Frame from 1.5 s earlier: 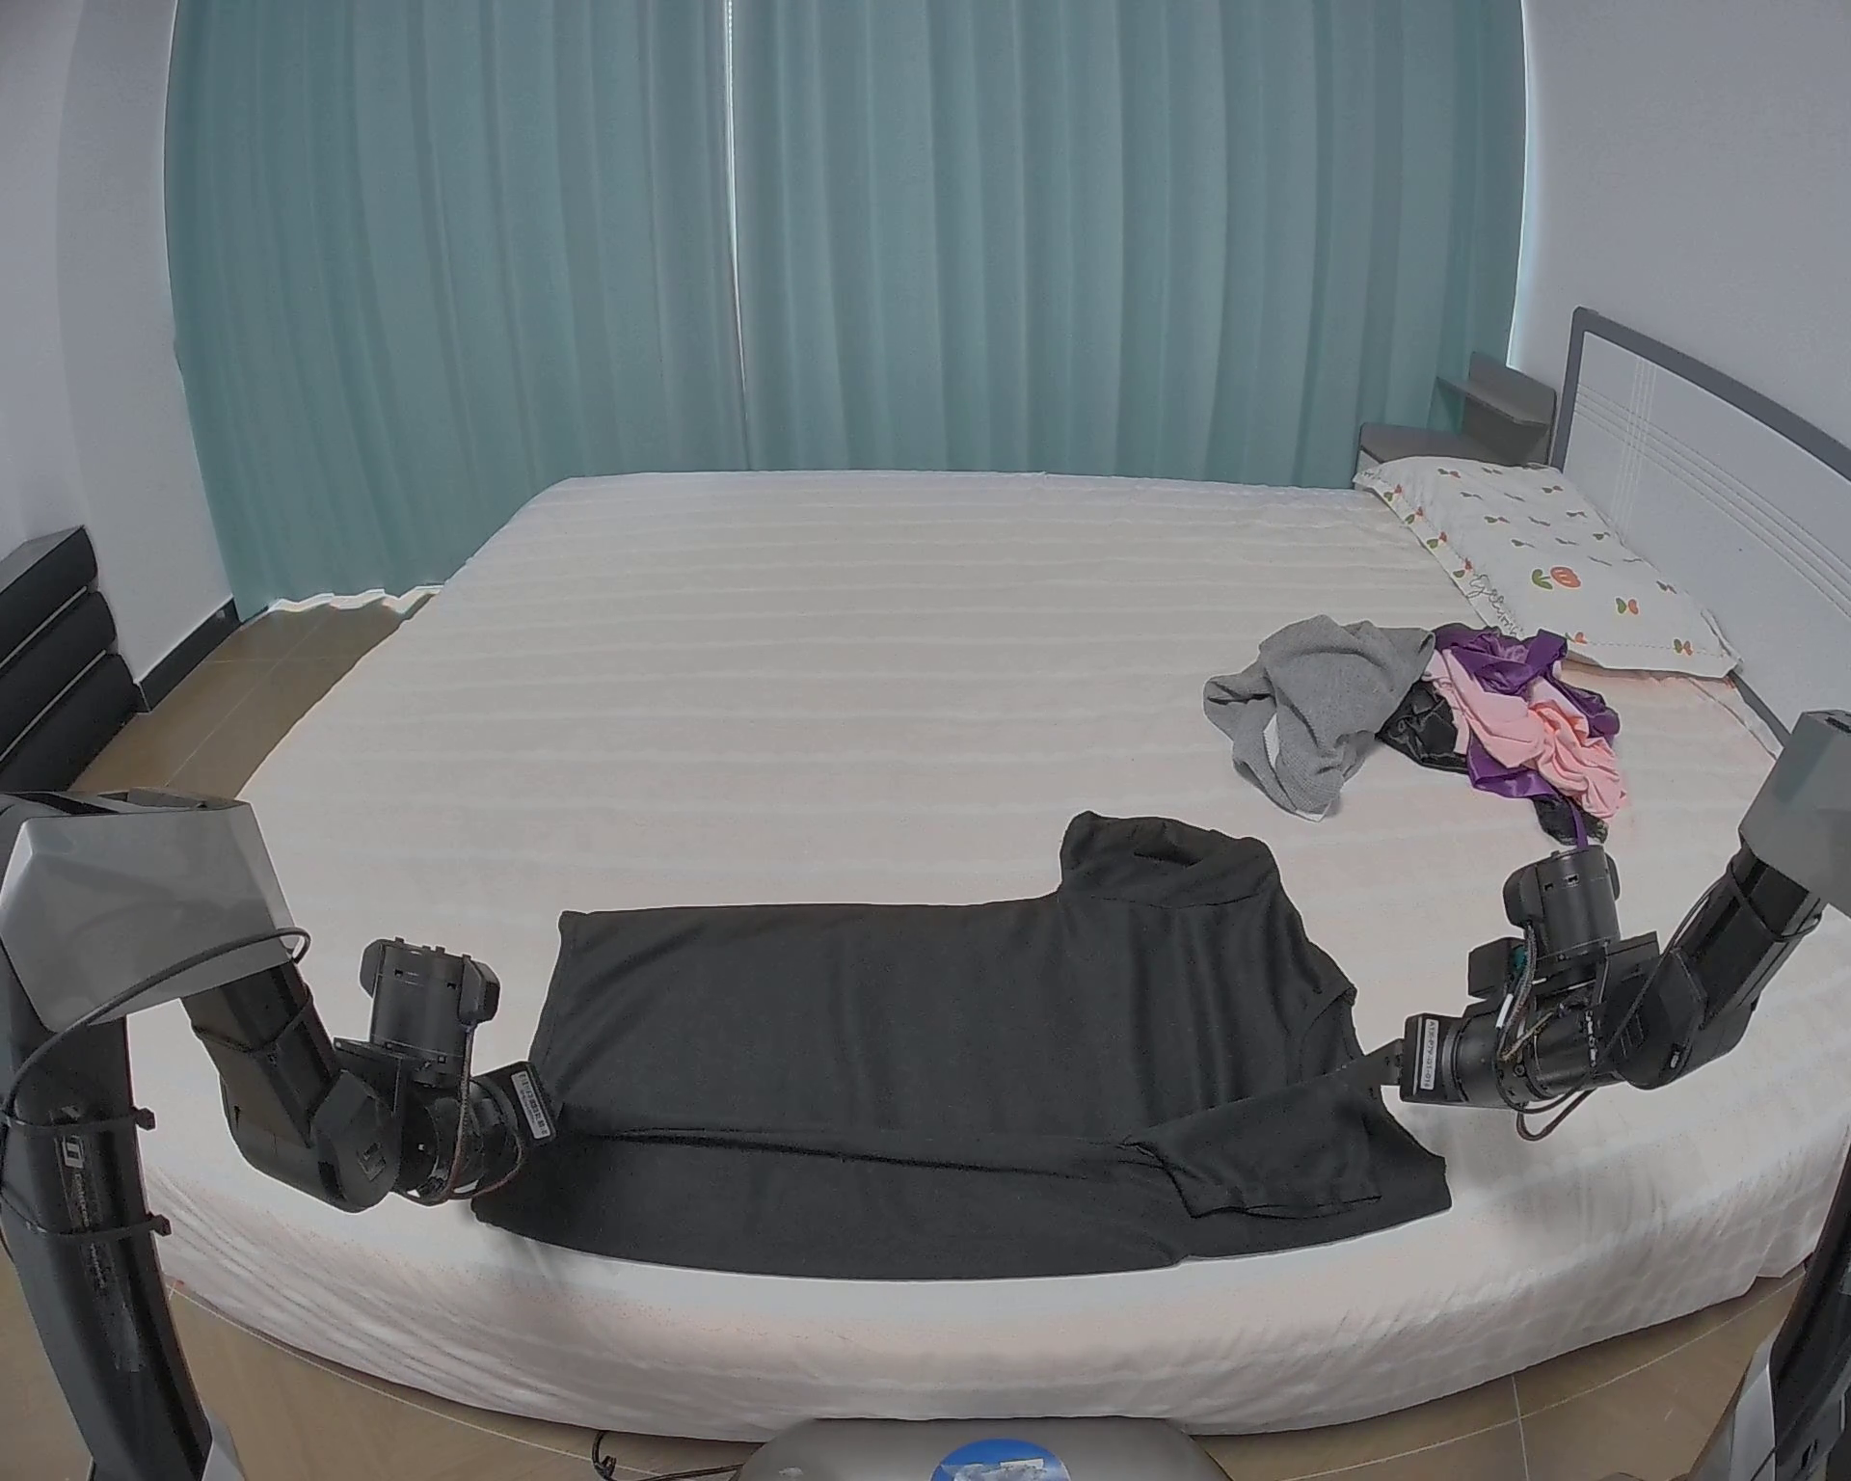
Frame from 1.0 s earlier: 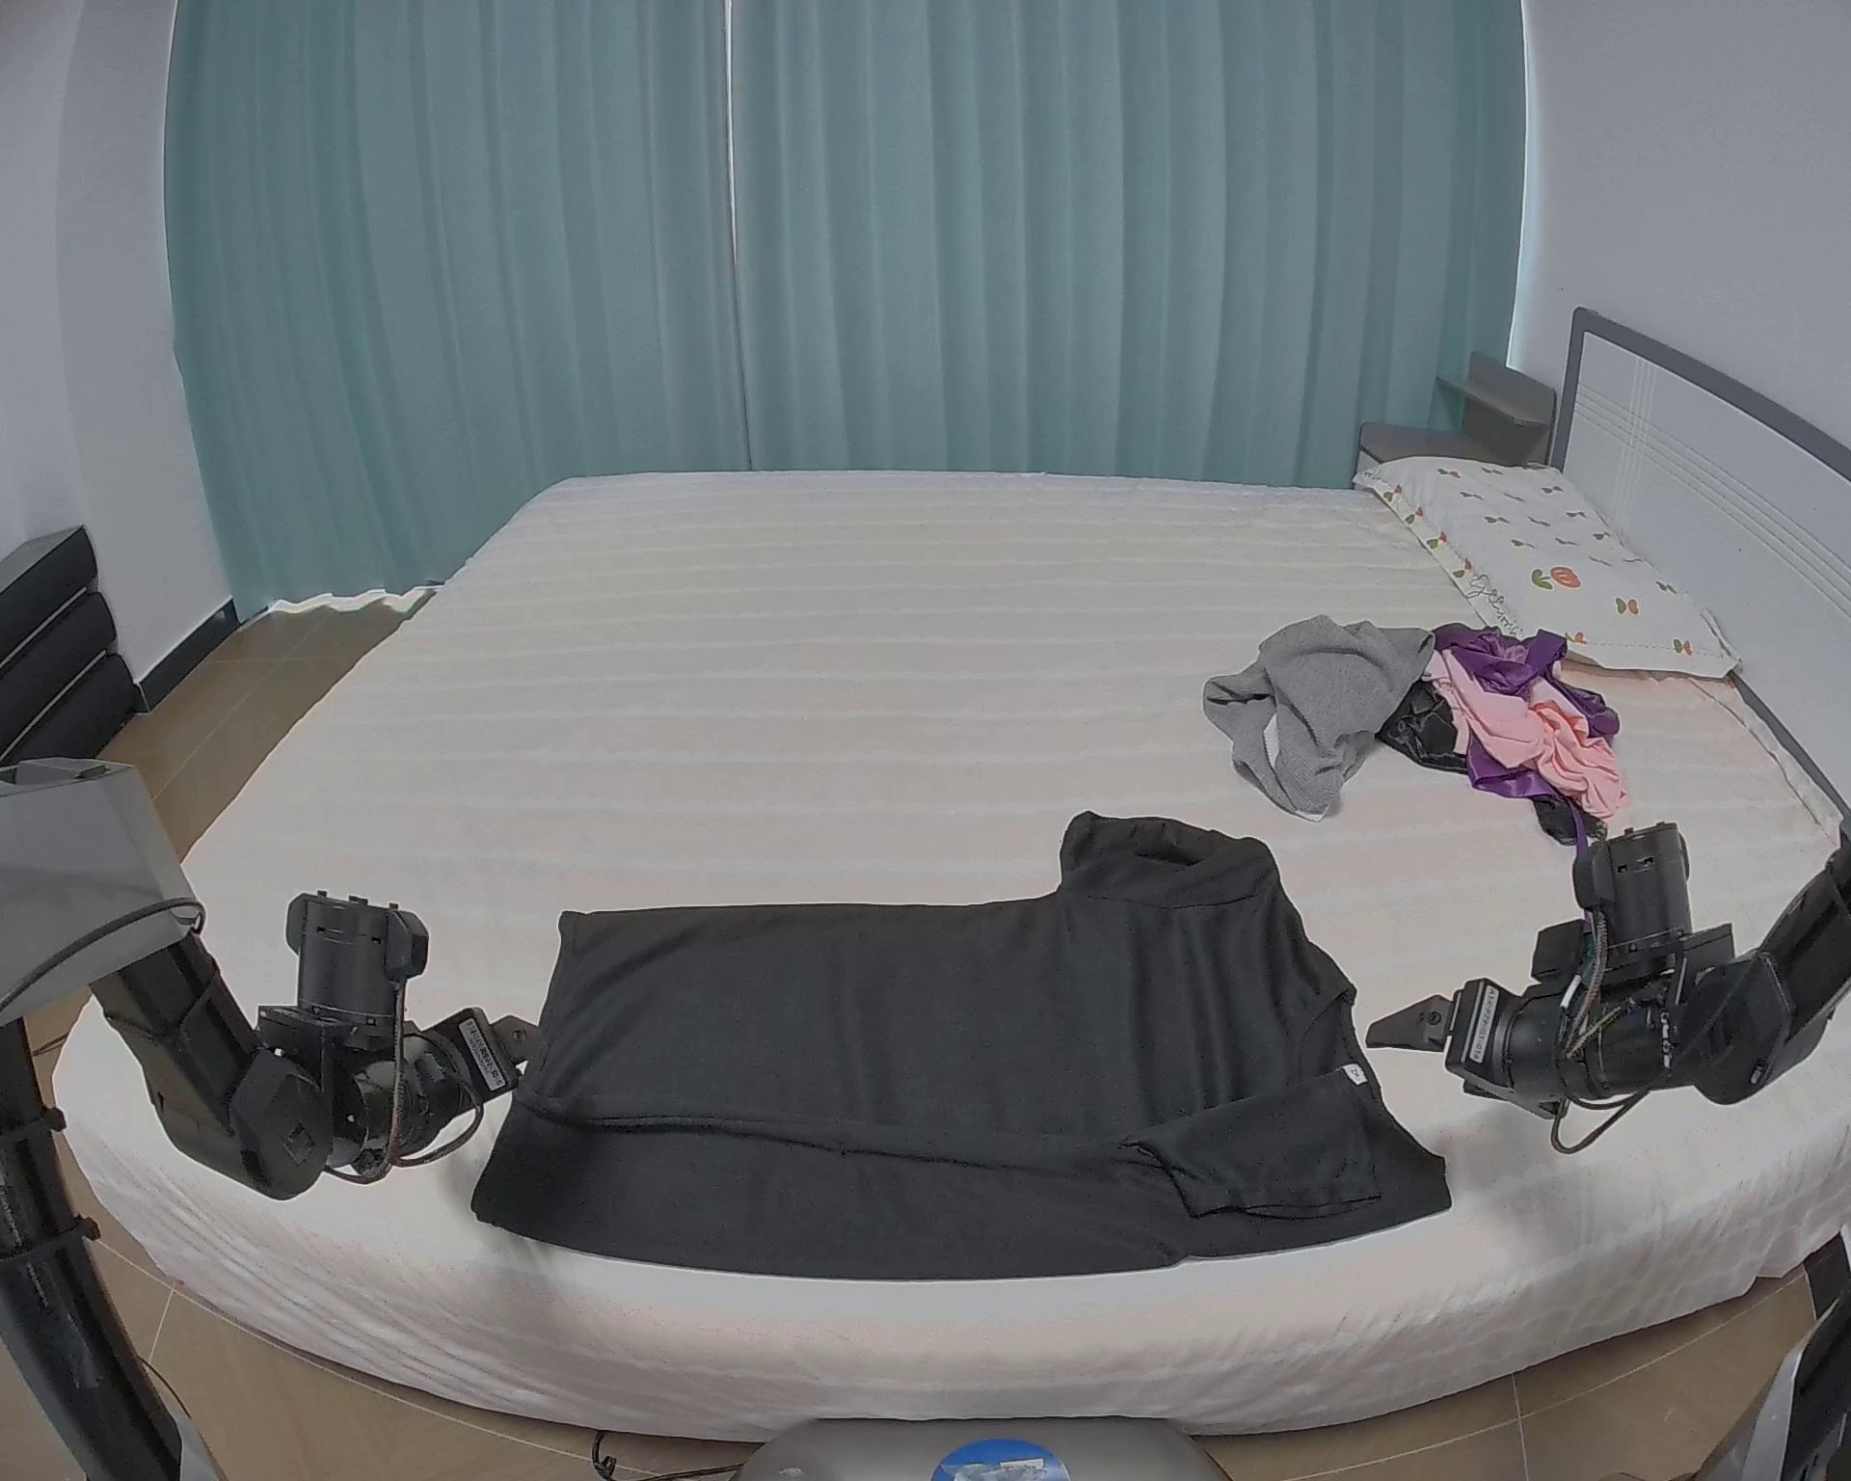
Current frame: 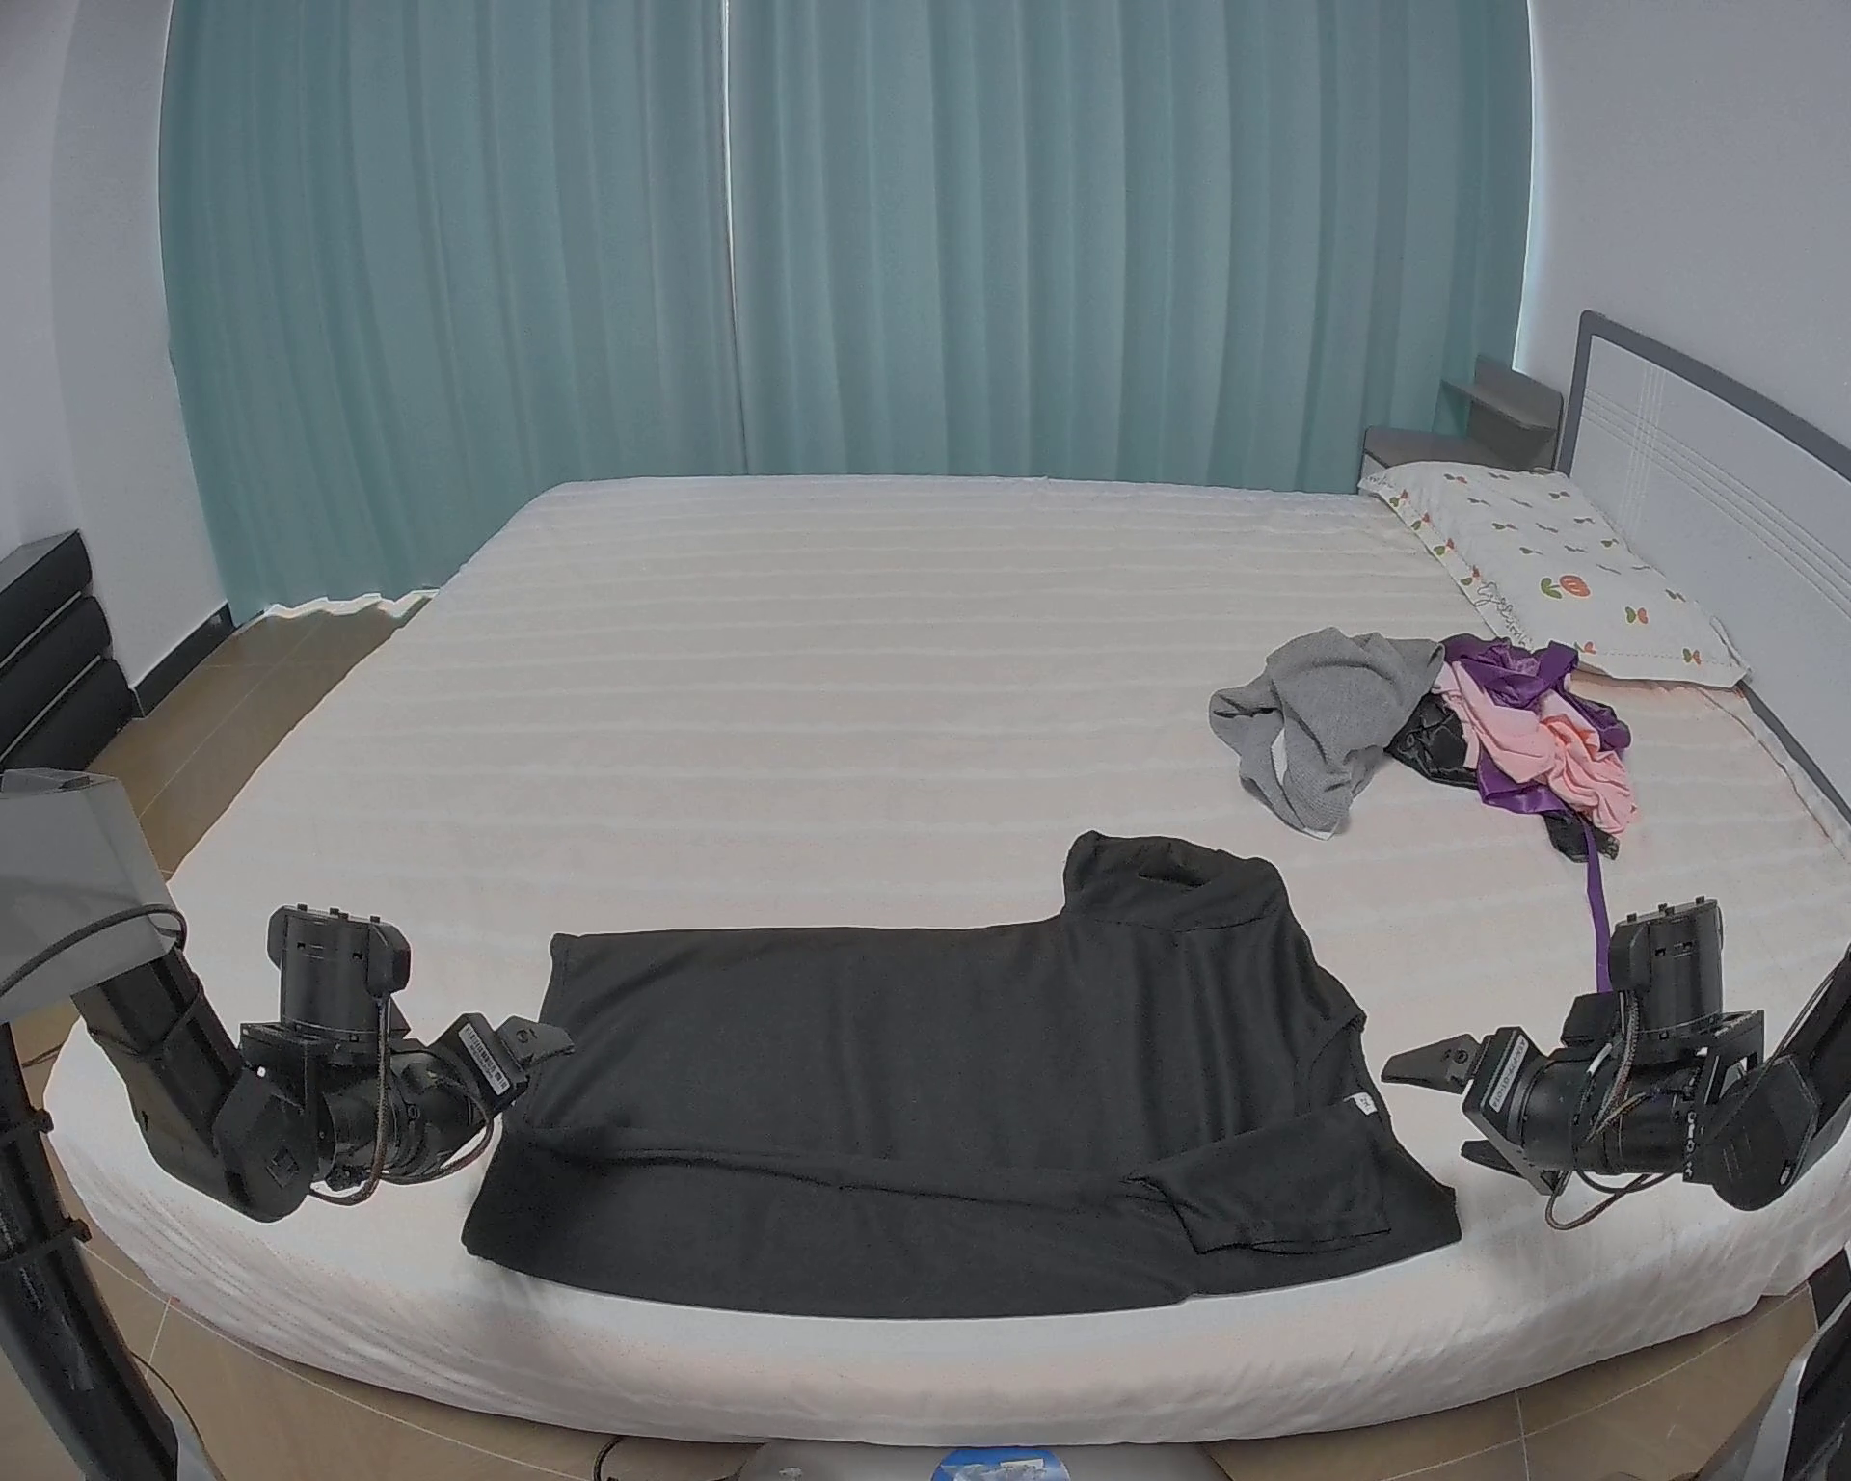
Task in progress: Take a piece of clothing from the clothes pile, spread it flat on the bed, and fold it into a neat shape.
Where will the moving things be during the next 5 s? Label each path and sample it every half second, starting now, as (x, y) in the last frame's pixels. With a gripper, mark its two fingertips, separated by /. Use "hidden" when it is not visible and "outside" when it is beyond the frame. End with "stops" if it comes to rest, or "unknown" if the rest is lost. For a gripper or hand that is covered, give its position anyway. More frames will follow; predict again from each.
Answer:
robot's left gripper: (473, 1125)/(562, 1047) (492, 1152)/(582, 1077) (503, 1107)/(570, 1010) (491, 1094)/(568, 1017) (516, 1103)/(602, 1072) (524, 1118)/(591, 1093) (518, 1115)/(524, 1113) (496, 1121)/(554, 1095) (522, 985)/(596, 920) (548, 966)/(631, 916) (543, 984)/(627, 936)
robot's right gripper: (1390, 1073)/(1468, 1148) (1378, 1097)/(1458, 1169) (1373, 1098)/(1453, 1169) (1373, 1106)/(1454, 1176) (1367, 1119)/(1449, 1186) (1360, 1129)/(1444, 1194) (1360, 1123)/(1442, 1189) (1355, 1124)/(1436, 1189) (1353, 1130)/(1434, 1193) stops

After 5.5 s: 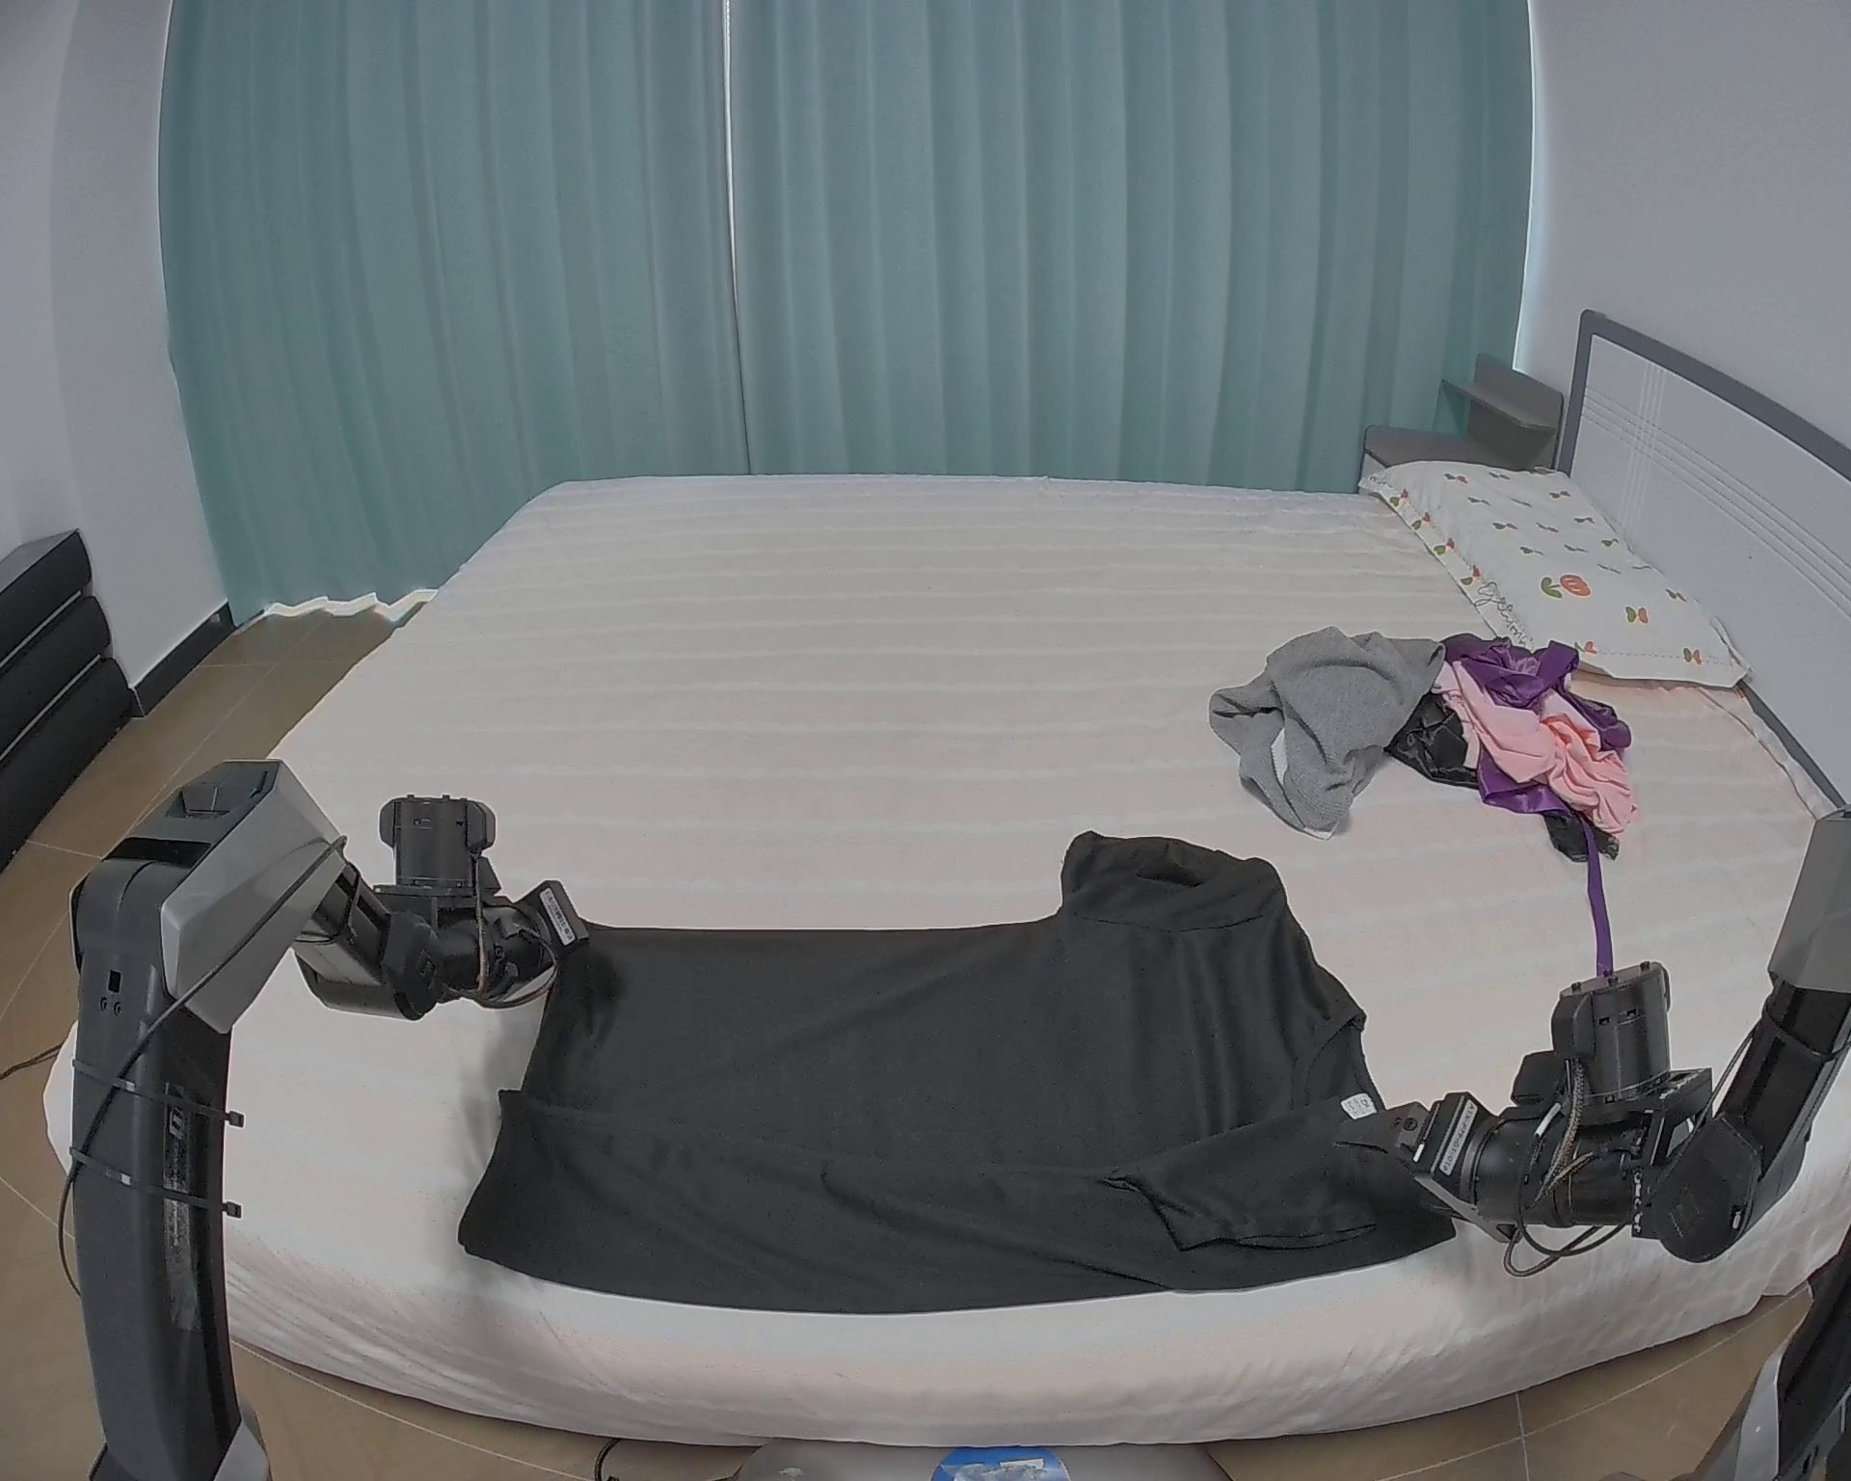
robot's left gripper: (572, 941)/(577, 938) (559, 918)/(564, 914) (524, 950)/(591, 886) (511, 1019)/(579, 942) (501, 1041)/(581, 997) (517, 1063)/(596, 1028) (529, 1073)/(589, 1046) (527, 1068)/(532, 1065) (511, 1058)/(516, 1055) stops
robot's right gripper: (1342, 1137)/(1425, 1199) (1343, 1136)/(1426, 1197) (1345, 1135)/(1428, 1197) (1348, 1129)/(1429, 1192) (1346, 1133)/(1429, 1195) (1344, 1137)/(1427, 1198) (1341, 1137)/(1424, 1198) (1346, 1127)/(1428, 1190) (1338, 1096)/(1424, 1149) (1300, 1082)/(1380, 1117) (1286, 1092)/(1364, 1126)

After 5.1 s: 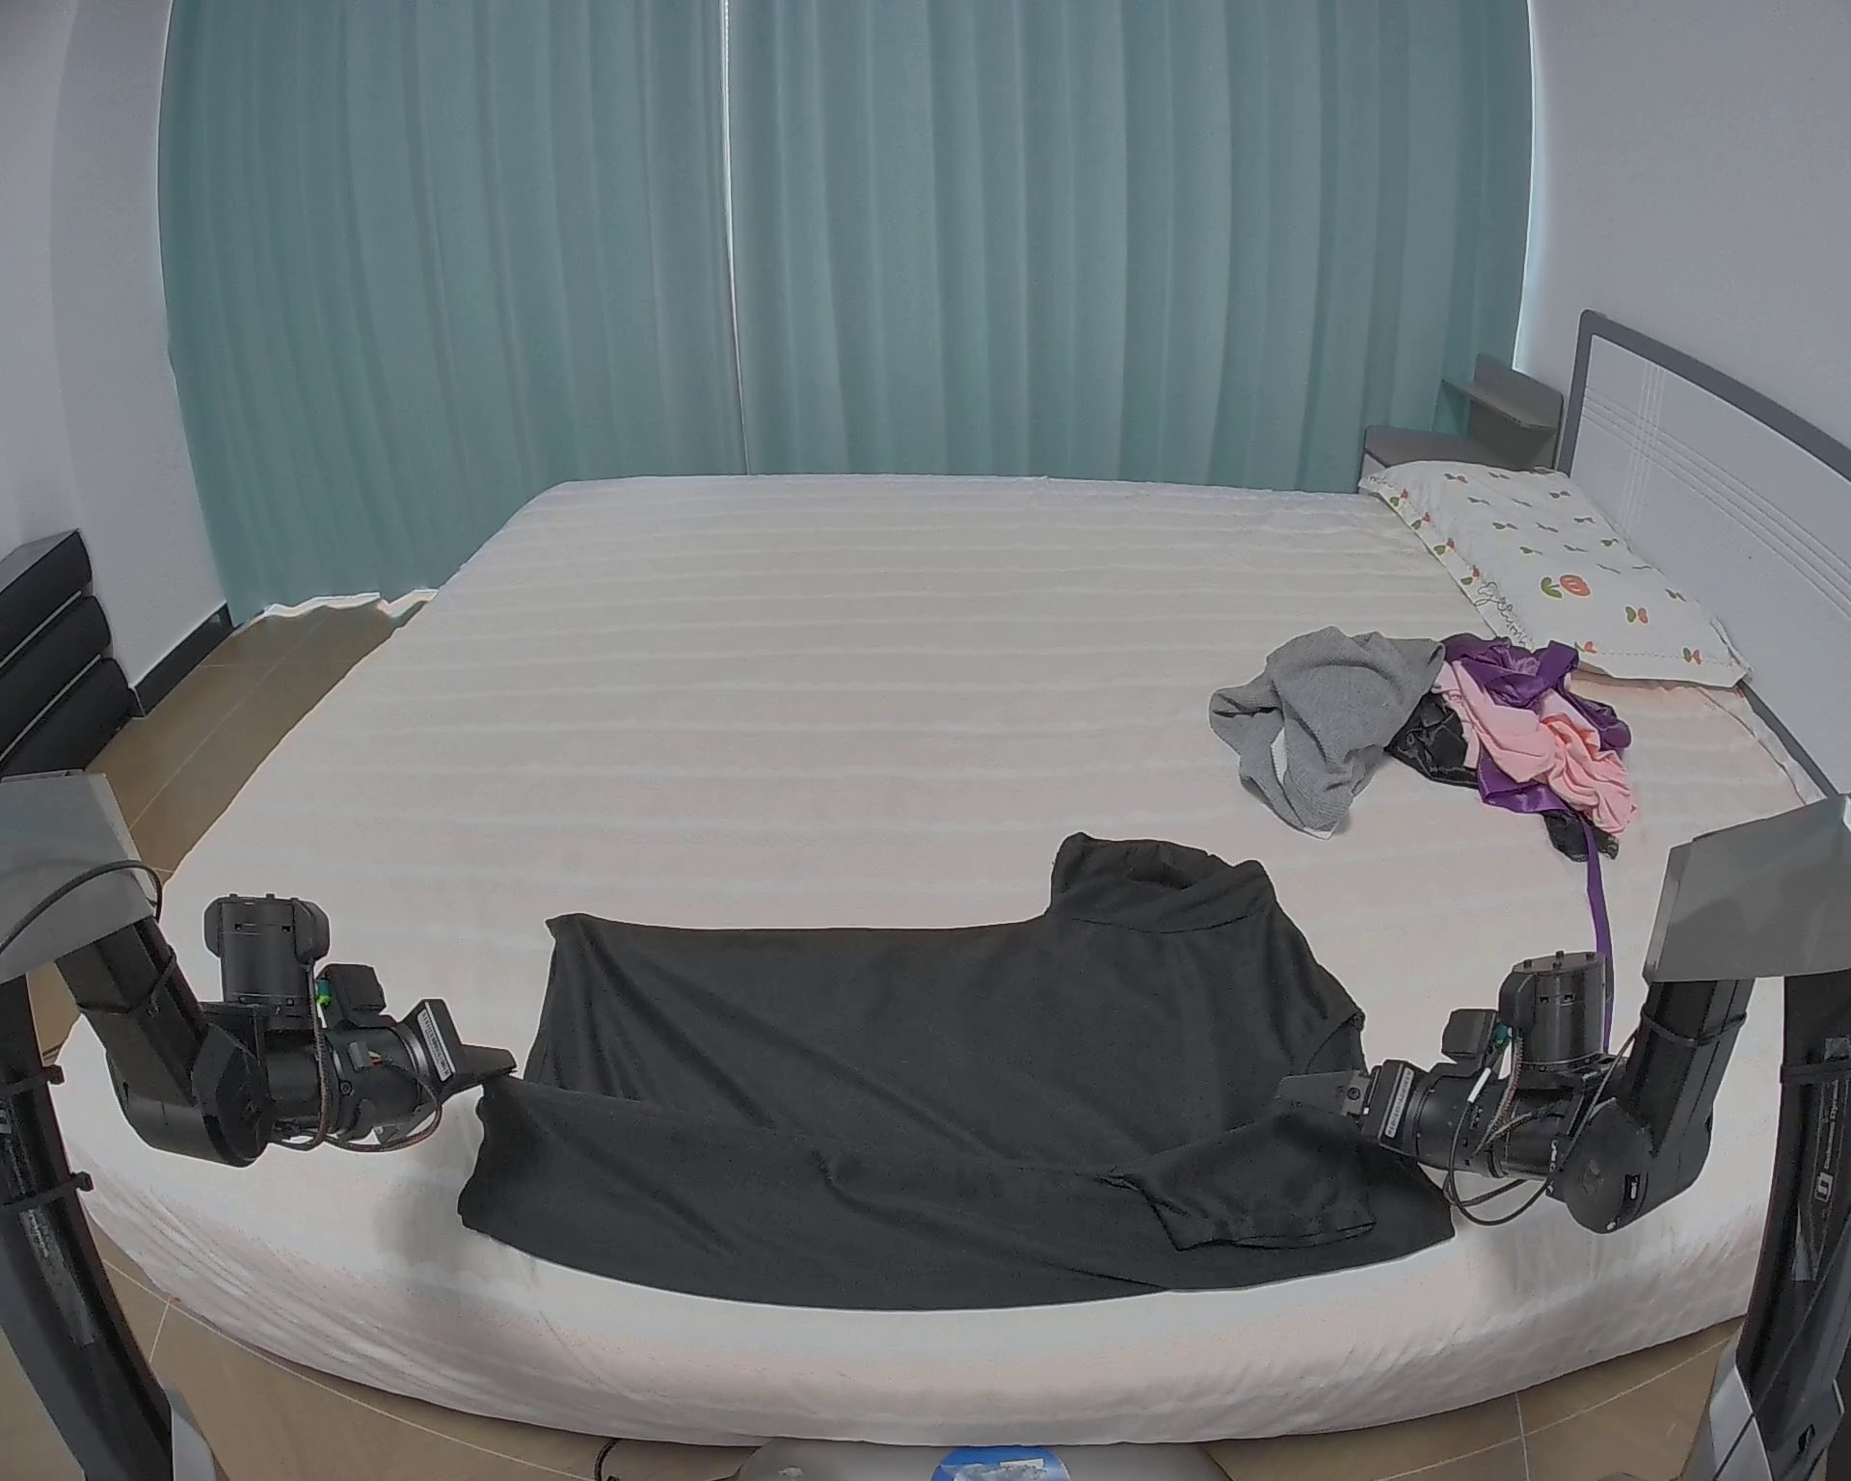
robot's left gripper: (506, 1067)/(511, 1063) (505, 1071)/(510, 1067) (489, 1073)/(494, 1069) (468, 1094)/(473, 1090) (431, 1116)/(436, 1112) (438, 1113)/(443, 1110) (438, 1137)/(443, 1134) (438, 1174)/(443, 1172) (457, 1145)/(463, 1142) (495, 1122)/(501, 1119) (514, 1133)/(520, 1130)
robot's right gripper: (1285, 1088)/(1361, 1121) (1328, 1106)/(1332, 1107) (1363, 1094)/(1367, 1096) (1402, 1102)/(1405, 1103) (1439, 1116)/(1443, 1118) (1469, 1089)/(1472, 1091) (1473, 1143)/(1477, 1145) (1485, 1188)/(1489, 1189) (1462, 1160)/(1466, 1161) (1426, 1136)/(1431, 1138) (1402, 1134)/(1407, 1136)

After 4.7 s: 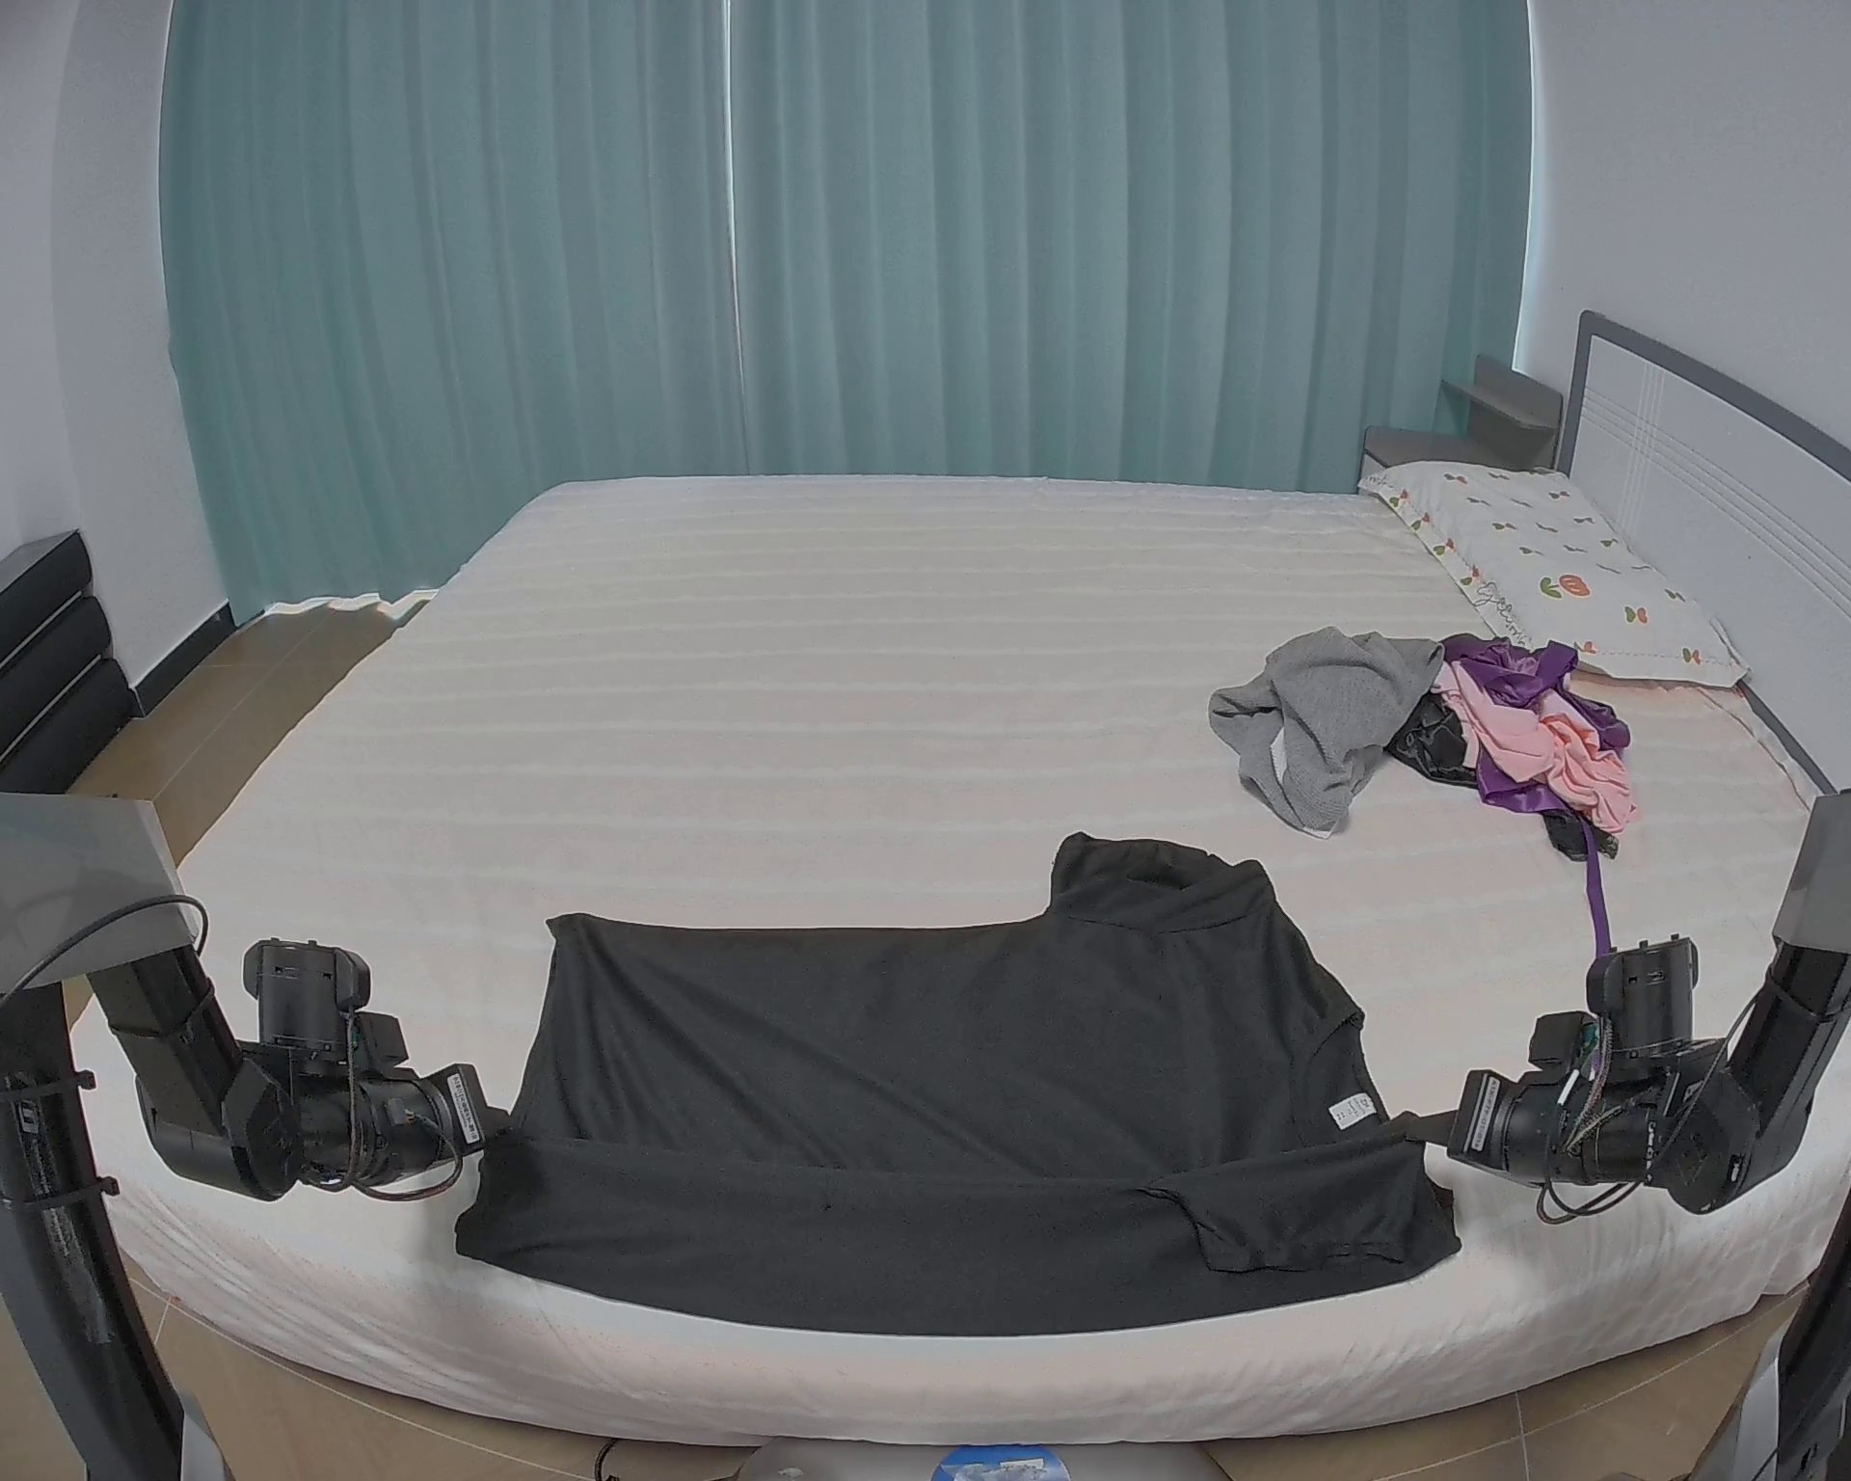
robot's left gripper: (499, 1124)/(505, 1121) (517, 1138)/(526, 1134) (478, 1155)/(568, 1110) (470, 1140)/(554, 1085) (462, 1120)/(544, 1058) (497, 999)/(576, 929) (545, 946)/(621, 882) (539, 964)/(615, 902) (568, 936)/(575, 931) (552, 916)/(556, 911) (551, 925)/(555, 921)
robot's right gripper: (1415, 1130)/(1420, 1131) (1394, 1139)/(1398, 1141) (1353, 1111)/(1436, 1147) (1364, 1091)/(1443, 1136) (1364, 1092)/(1443, 1137) (1364, 1090)/(1443, 1135) (1357, 1100)/(1437, 1143) (1343, 1115)/(1426, 1156) (1346, 1110)/(1428, 1152) (1357, 1057)/(1437, 1103) (1314, 949)/(1394, 999)

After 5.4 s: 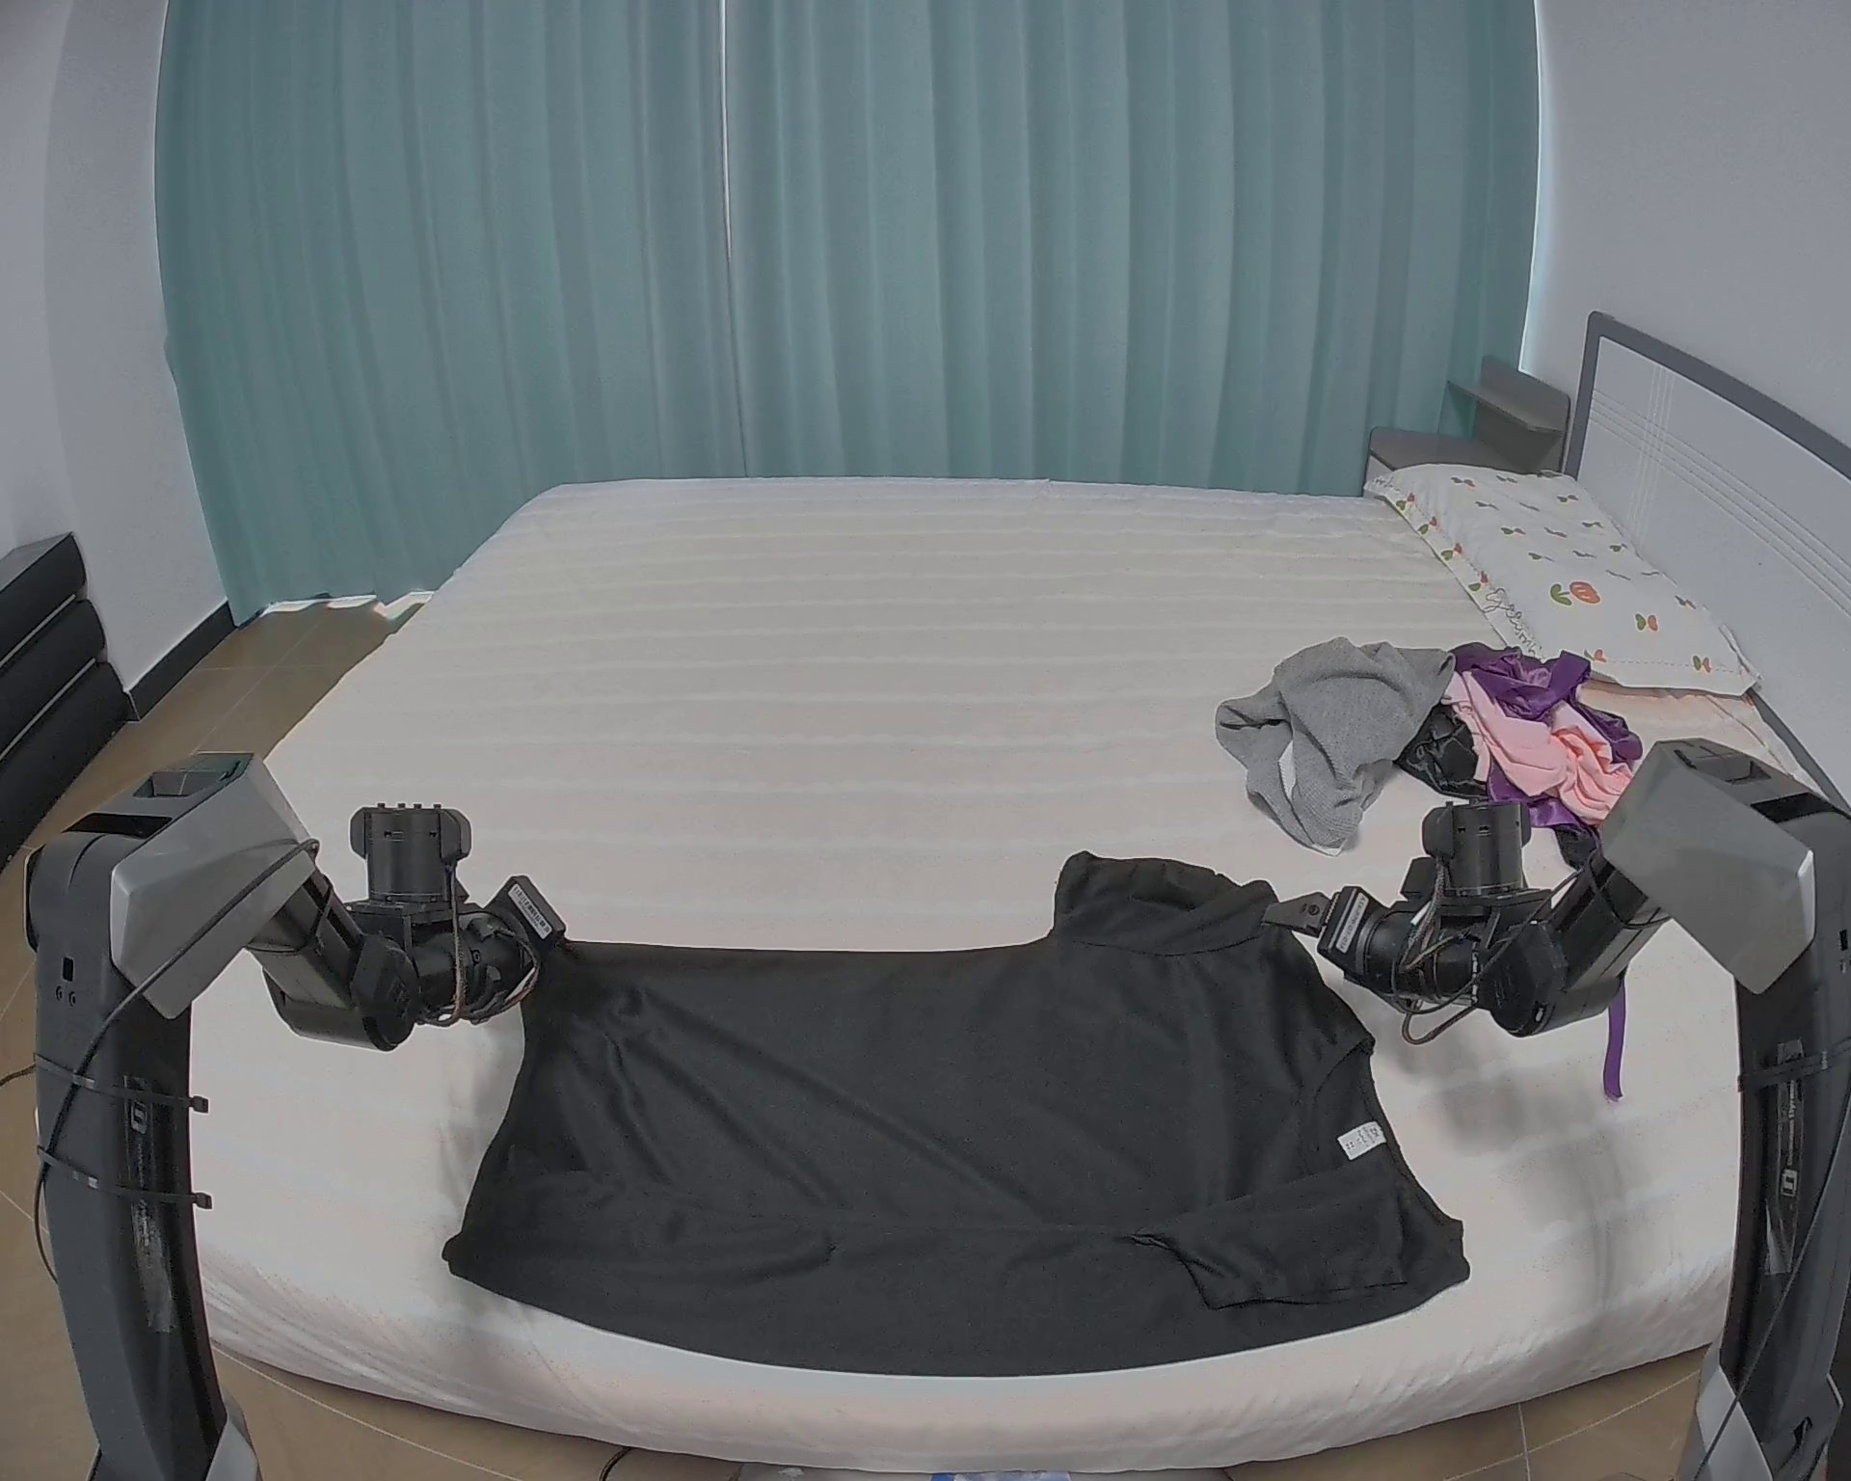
black T-shirt: (963, 1137) (963, 1139) (963, 1142) (963, 1143) (963, 1143) (963, 1143) (963, 1140) (956, 1121) (954, 1109) stops
robot's left gripper: (553, 942)/(558, 937) (552, 945)/(556, 940) (550, 944)/(554, 940) (550, 945)/(554, 940) (550, 949)/(554, 945) (551, 949)/(555, 944) (548, 943)/(552, 938) (532, 913)/(537, 908) (523, 890)/(527, 885) stops
robot's right gripper: (1272, 920)/(1349, 974) (1311, 978)/(1315, 981) (1339, 1004)/(1344, 1007) (1297, 940)/(1377, 990) (1239, 912)/(1318, 963) (1261, 942)/(1279, 954) (1286, 932)/(1290, 935) (1323, 869)/(1326, 873) (1336, 846)/(1339, 850) (1348, 819)/(1352, 823) (1349, 845)/(1353, 849)

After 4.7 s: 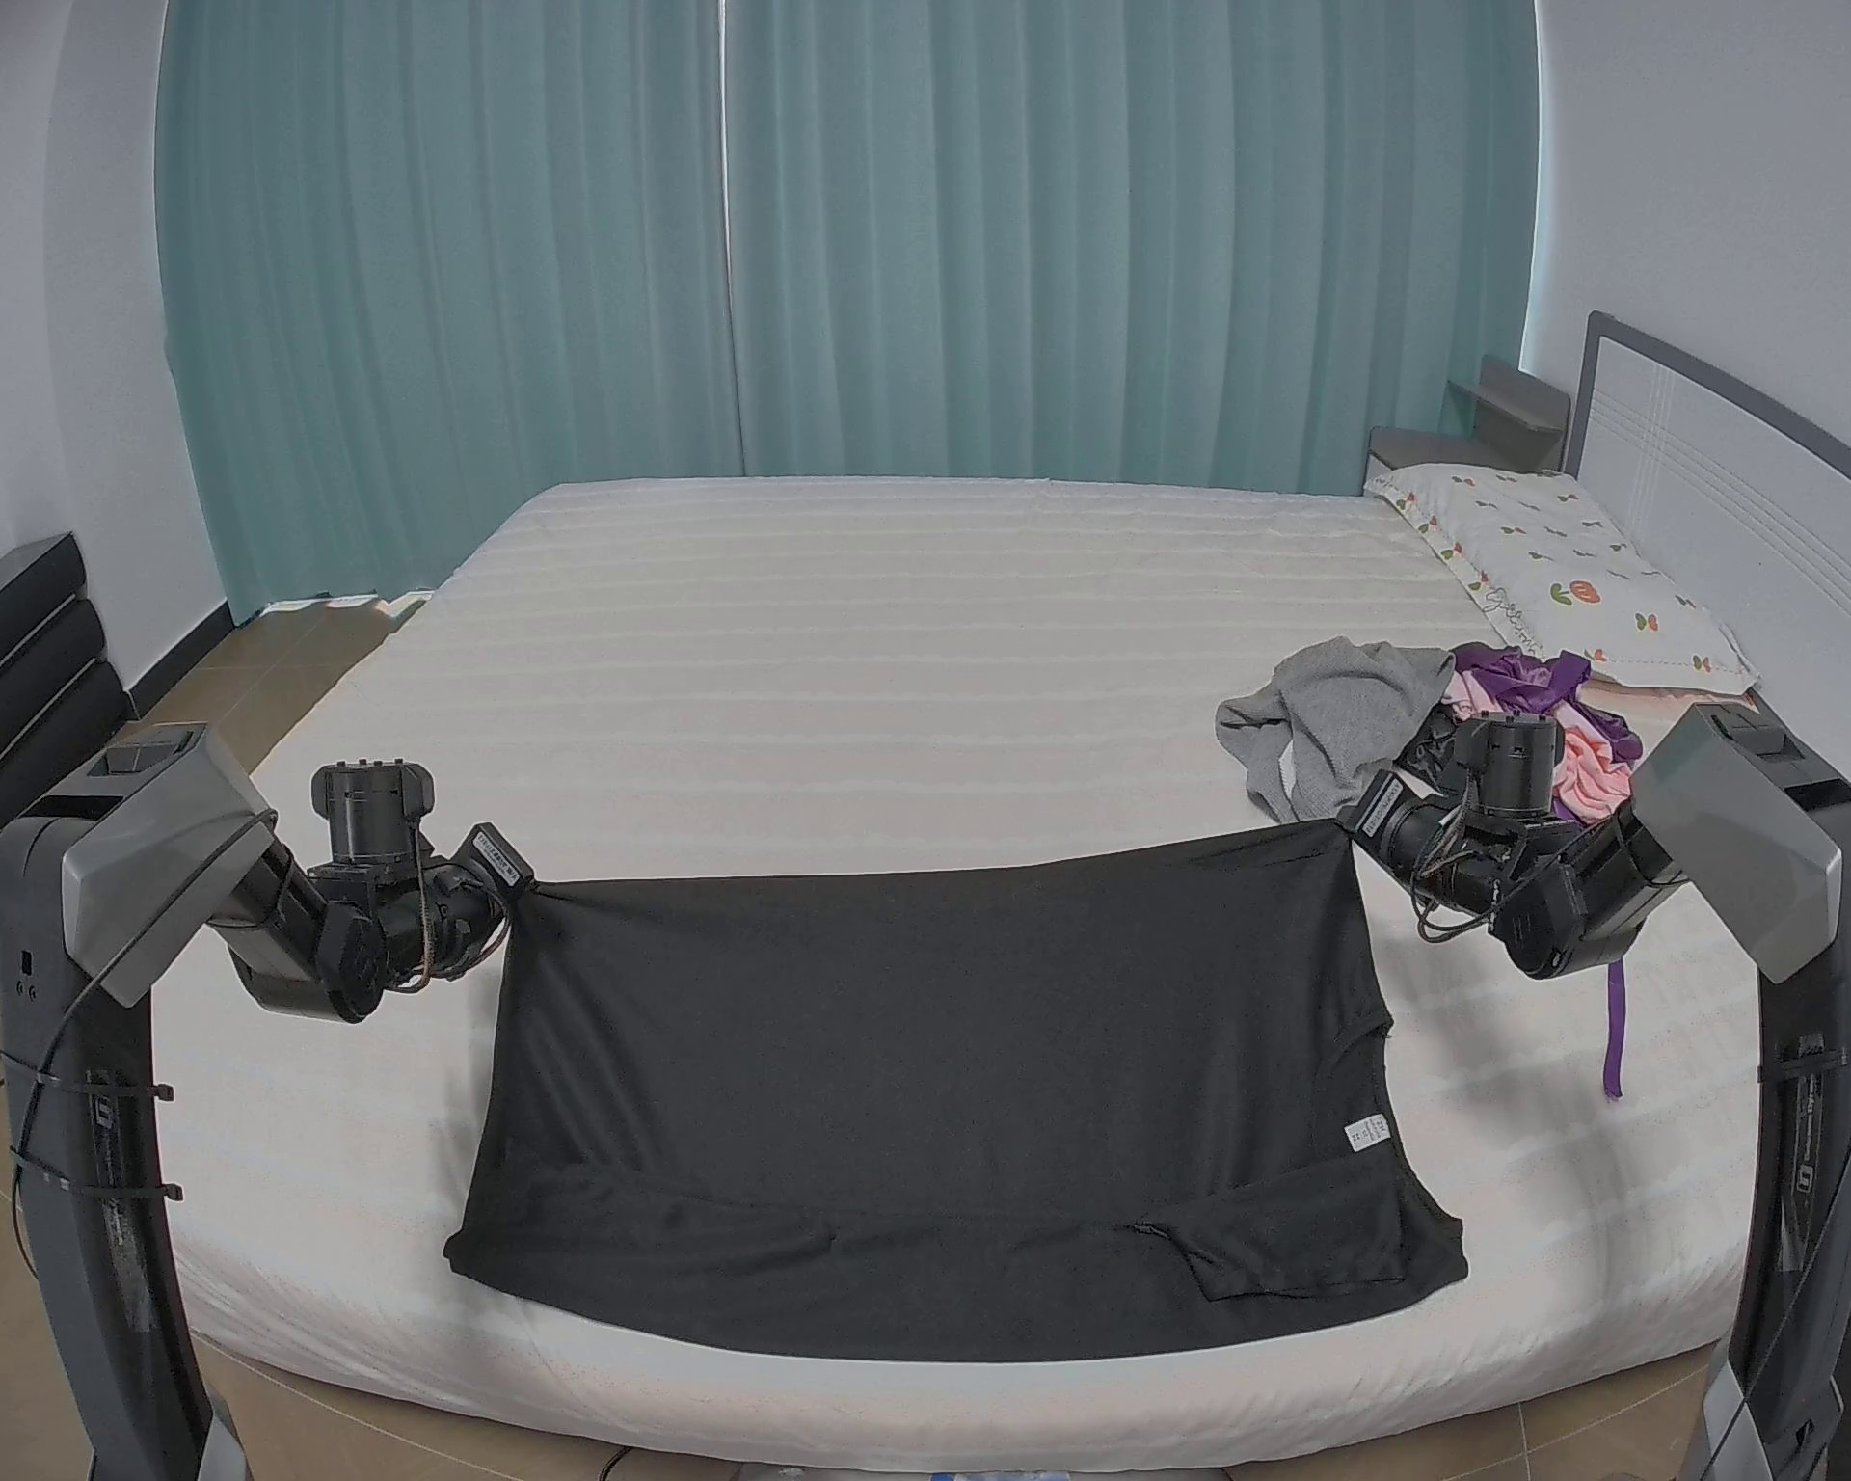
black T-shirt: (954, 1096) (950, 1110) (949, 1136) (952, 1163) (960, 1177) (967, 1192) stops
robot's left gripper: (522, 888)/(526, 883) (518, 901)/(522, 897) (506, 924)/(510, 920) (500, 991)/(505, 987) (501, 1078)/(507, 1074) (502, 1115)/(508, 1111) (492, 1104)/(497, 1100) (492, 1145)/(519, 1128) (457, 1126)/(547, 1066) (488, 1064)/(574, 1001) (524, 1066)/(536, 1058)
robot's right gripper: (1349, 819)/(1353, 823) (1353, 864)/(1357, 868) (1363, 919)/(1367, 923) (1380, 984)/(1384, 987) (1381, 1072)/(1386, 1074) (1383, 1104)/(1387, 1106) (1396, 1110)/(1400, 1112) (1390, 1146)/(1396, 1147) (1383, 1069)/(1457, 1111) (1398, 1034)/(1465, 1093) (1391, 1046)/(1458, 1105)

